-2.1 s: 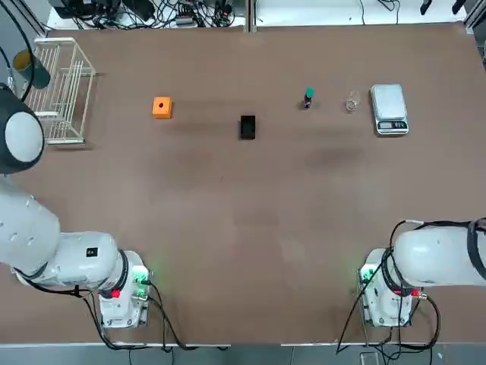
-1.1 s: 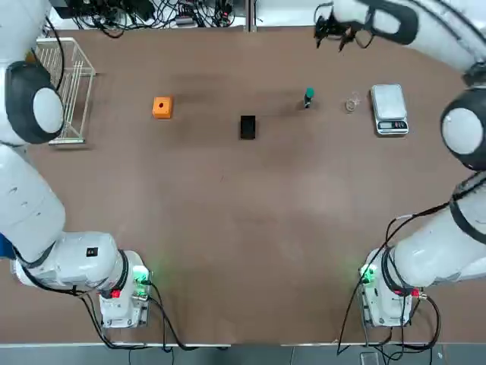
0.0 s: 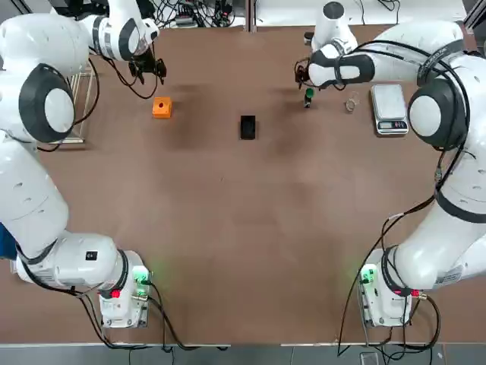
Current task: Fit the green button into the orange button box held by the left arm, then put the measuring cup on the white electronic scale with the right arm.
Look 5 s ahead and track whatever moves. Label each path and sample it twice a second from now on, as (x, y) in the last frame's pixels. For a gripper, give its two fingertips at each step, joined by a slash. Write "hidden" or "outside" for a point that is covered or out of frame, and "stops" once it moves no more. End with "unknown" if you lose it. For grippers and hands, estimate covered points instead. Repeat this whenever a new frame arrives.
orange button box: (162, 107) (162, 107) (162, 107) (162, 107) (162, 107) (162, 107) (162, 107) (162, 107) (162, 107) (160, 94) (158, 77)
green button: (308, 98) (308, 98) (308, 98) (308, 98) (287, 83) (247, 105) (248, 111) (247, 117) (247, 119) (248, 121) (248, 123)
left gripper: (143, 84)/(163, 84) (144, 90)/(165, 90) (148, 97)/(168, 97) (152, 104)/(171, 103) (152, 106)/(171, 106) (152, 108)/(171, 107) (153, 109)/(171, 108) (153, 110)/(171, 109) (153, 110)/(172, 109) (151, 95)/(170, 94) (149, 78)/(168, 77)
right gripper: (299, 89)/(317, 90) (301, 94)/(315, 96) (304, 97)/(313, 98) (305, 97)/(312, 98) (283, 81)/(292, 82) (243, 103)/(251, 104) (244, 108)/(253, 110) (243, 115)/(252, 116) (244, 117)/(252, 118) (244, 119)/(252, 121) (244, 121)/(252, 123)

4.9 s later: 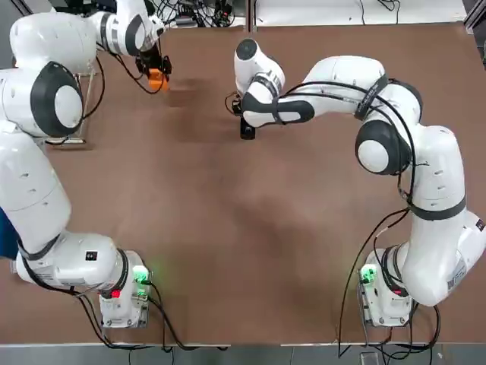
orange button box: (158, 80) (163, 71) (166, 72) (166, 68) (168, 64) (181, 60) (206, 69) (230, 84) (241, 98) (247, 110) (248, 113)
left gripper: (149, 80)/(168, 79) (153, 72)/(172, 71) (157, 73)/(177, 72) (157, 69)/(177, 68) (159, 65)/(179, 64) (171, 61)/(192, 60) (196, 70)/(217, 69) (220, 85)/(240, 84) (232, 99)/(252, 98) (237, 110)/(257, 110) (238, 113)/(258, 113)
right gripper: (244, 121)/(252, 122) (244, 122)/(252, 123) (244, 123)/(252, 125) (243, 122)/(253, 123) (242, 117)/(256, 118) (251, 93)/(269, 95) (287, 55)/(310, 59) (343, 20)/(370, 25) (382, 5)/(410, 10) (399, 2)/(427, 5) outside

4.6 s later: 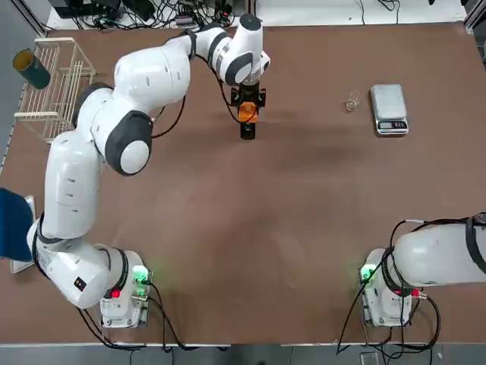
right gripper: (402, 2)/(431, 5) outside outside outside outside (372, 31)/(397, 32) (360, 55)/(383, 56) (348, 80)/(369, 81) (344, 87)/(363, 89) (343, 92)/(359, 94) (342, 97)/(355, 100)

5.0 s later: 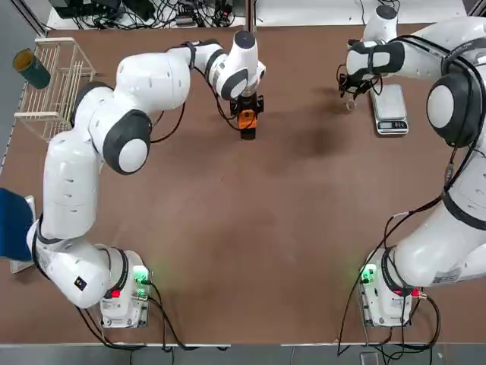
clear measuring cup: (352, 103) (352, 103) (352, 103) (352, 103) (352, 103) (352, 102) (352, 101) (352, 101) (351, 100) (355, 94) (374, 92)
left gripper: (238, 119)/(257, 118) (238, 119)/(257, 118) (238, 121)/(257, 120) (238, 121)/(257, 120) (238, 121)/(257, 120) (237, 120)/(259, 120) (237, 120)/(259, 119) (237, 116)/(259, 116) (237, 114)/(259, 113) (241, 109)/(254, 108) (248, 113)/(251, 113)
right gripper: (342, 97)/(355, 100) (343, 98)/(355, 100) (345, 99)/(355, 100) (347, 100)/(355, 101) (348, 100)/(355, 101) (348, 100)/(355, 101) (348, 99)/(355, 100) (348, 98)/(355, 99) (347, 97)/(354, 97) (352, 90)/(359, 90) (373, 87)/(380, 88)

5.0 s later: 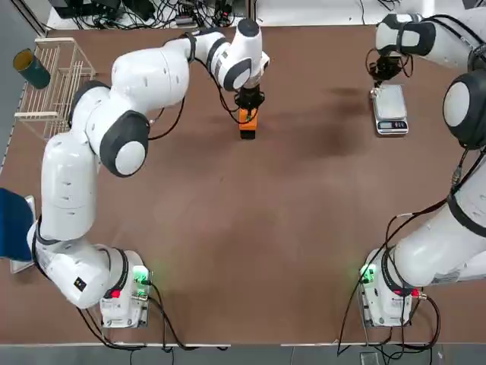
clear measuring cup: (374, 92) (392, 90) (390, 94) stops
right gripper: (373, 87)/(380, 88) (389, 86)/(395, 87) (388, 89)/(395, 90) (387, 91)/(394, 92) (387, 92)/(394, 93) (386, 92)/(396, 93) (384, 92)/(398, 93) (384, 92)/(399, 92) (386, 82)/(401, 80) (390, 60)/(409, 58) (395, 33)/(421, 30)

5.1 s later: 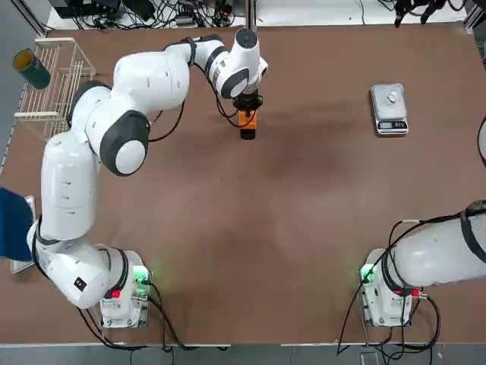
left gripper: (246, 116)/(250, 116) (246, 116)/(250, 116) (246, 116)/(250, 116) (246, 115)/(250, 115) (246, 114)/(250, 114) (244, 110)/(248, 110) (221, 85)/(233, 84) (157, 40)/(176, 40) (96, 16)/(119, 19) (72, 15)/(95, 17) outside
right gripper: (396, 27)/(423, 24) (402, 11)/(429, 8) (405, 2)/(434, 1) (405, 3)/(434, 1) (405, 4)/(435, 2) (406, 4)/(435, 2) outside outside outside outside outside

